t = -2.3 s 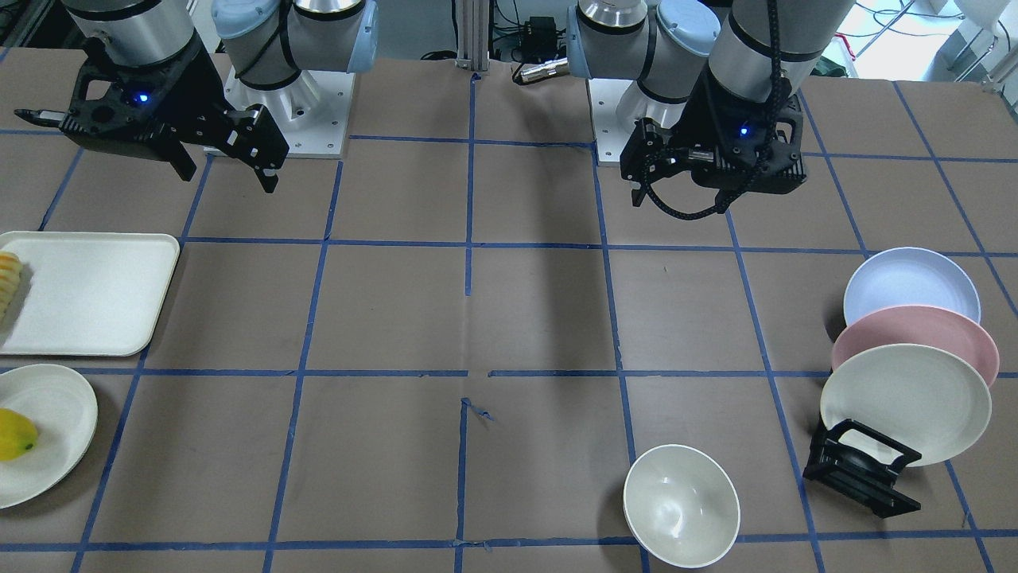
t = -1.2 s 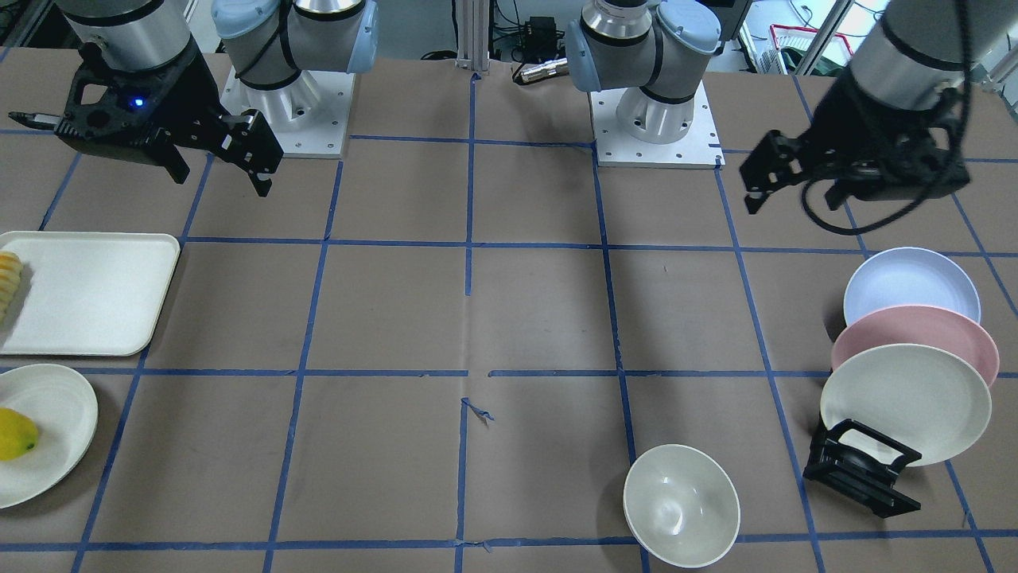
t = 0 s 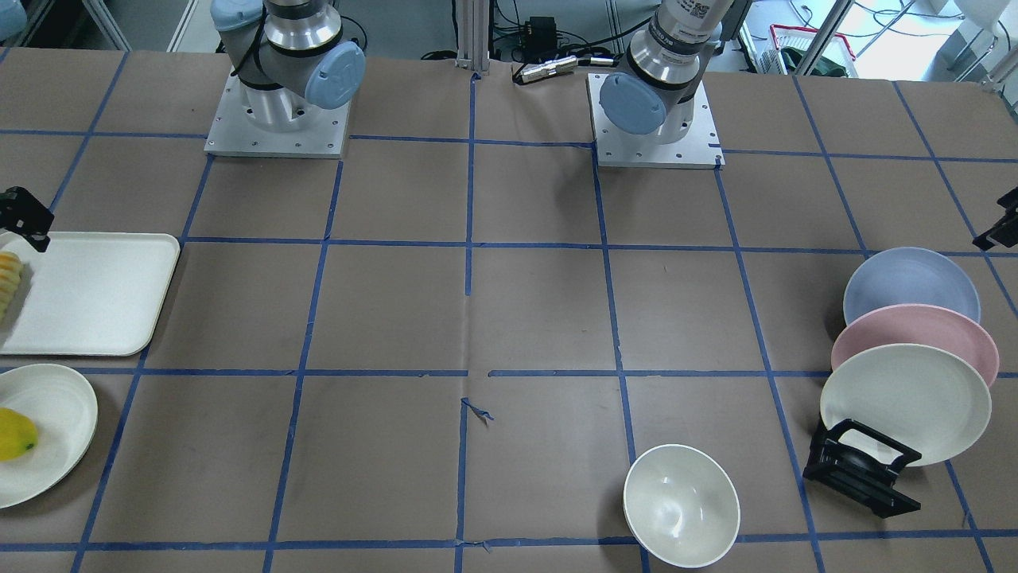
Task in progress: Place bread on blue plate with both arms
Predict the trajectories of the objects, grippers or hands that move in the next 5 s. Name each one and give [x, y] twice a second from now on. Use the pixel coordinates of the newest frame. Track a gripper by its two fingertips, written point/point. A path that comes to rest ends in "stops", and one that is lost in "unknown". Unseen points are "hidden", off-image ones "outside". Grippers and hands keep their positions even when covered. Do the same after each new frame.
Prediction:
ridged yellow bread: [2, 286] [2, 286] [2, 285] [2, 284] [3, 282] [12, 275] [21, 268] [85, 267] [169, 273] [244, 283] [319, 292]
blue plate: [911, 296] [911, 296] [911, 296] [911, 296] [913, 296] [927, 294] [940, 292] [941, 242] [865, 225] [732, 255] [598, 285]
robot's left gripper: [1003, 207]/[981, 244] [970, 226]/[951, 262] [963, 242]/[945, 277] [952, 251]/[938, 279] [948, 261]/[942, 274] [950, 269]/[950, 269] [969, 264]/[969, 264] [995, 206]/[995, 206] [945, 137]/[945, 137] [832, 189]/[832, 189] [665, 259]/[665, 259]
robot's right gripper: [44, 246]/outside outside outside [5, 297]/outside outside outside [9, 267]/[0, 266] [81, 273]/[74, 272] [191, 271]/[184, 269] [276, 278]/[269, 276] [329, 292]/[321, 290]

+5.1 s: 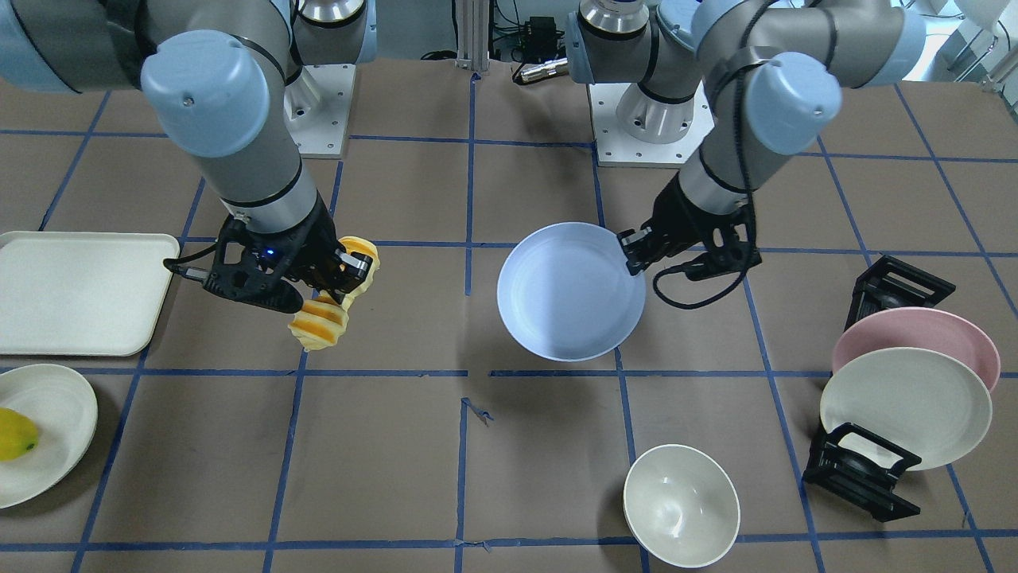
ridged yellow bread: [334, 294] [375, 312] [416, 329] [437, 337] [448, 336] [456, 333] stops
blue plate: [571, 291] [523, 310] [476, 329] [466, 334] stops
robot's left gripper: [635, 268]/[635, 268] [546, 297]/[546, 297] [528, 311]/[528, 311] [541, 324]/[519, 325] [620, 316]/[562, 319] [693, 267]/[622, 269] [720, 231]/[641, 227] [729, 227]/[649, 217] stops
robot's right gripper: [341, 295]/[333, 293] [386, 312]/[379, 311] [425, 327]/[417, 327] [448, 336]/[441, 336] [467, 340]/[460, 340] [467, 329]/[459, 328] [488, 328]/[441, 325] [467, 318]/[407, 312] [351, 276]/[281, 266] [272, 231]/[195, 216] [281, 180]/[204, 170]

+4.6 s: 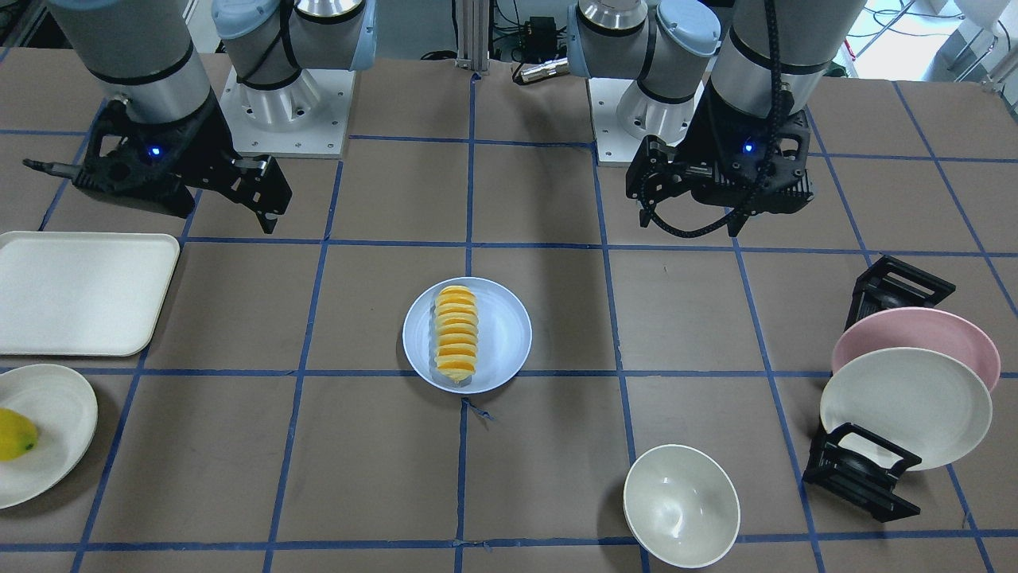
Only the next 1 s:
robot's right gripper: [271, 225]/[195, 211] [282, 178]/[205, 169] [284, 176]/[206, 169]

